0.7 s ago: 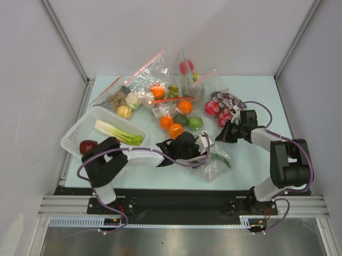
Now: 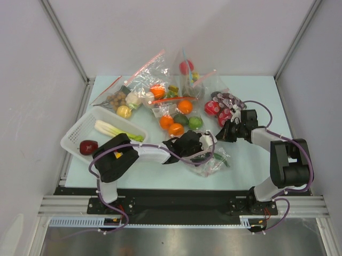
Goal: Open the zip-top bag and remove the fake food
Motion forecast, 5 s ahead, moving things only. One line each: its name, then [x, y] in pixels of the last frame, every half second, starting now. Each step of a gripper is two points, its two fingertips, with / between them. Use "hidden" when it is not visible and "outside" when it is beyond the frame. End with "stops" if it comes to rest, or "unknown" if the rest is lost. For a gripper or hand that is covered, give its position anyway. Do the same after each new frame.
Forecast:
clear zip-top bag with pink seal: [208, 157] [208, 158] [208, 158] [209, 158] [206, 155] [206, 152] [208, 149] [213, 150] stops
green chili pepper: [215, 156] [216, 155] [214, 161] [207, 161] [198, 152] [193, 145] [184, 139] [164, 128] [129, 119] [111, 118] hidden
robot's left gripper: [200, 148]/[206, 160] [201, 153]/[204, 158] [197, 159]/[200, 164] [190, 161]/[192, 166] [179, 153]/[183, 157] [174, 146]/[177, 150] [167, 144]/[171, 148] [149, 138]/[154, 141] [117, 135]/[124, 134] [101, 141]/[115, 134] [98, 139]/[114, 130]
robot's right gripper: [215, 138]/[215, 138] [214, 139]/[214, 139] [217, 139]/[217, 139] [220, 139]/[220, 139] [221, 138]/[221, 138] [223, 136]/[223, 136] [231, 130]/[231, 130] [237, 129]/[237, 129] [239, 127]/[239, 127] stops

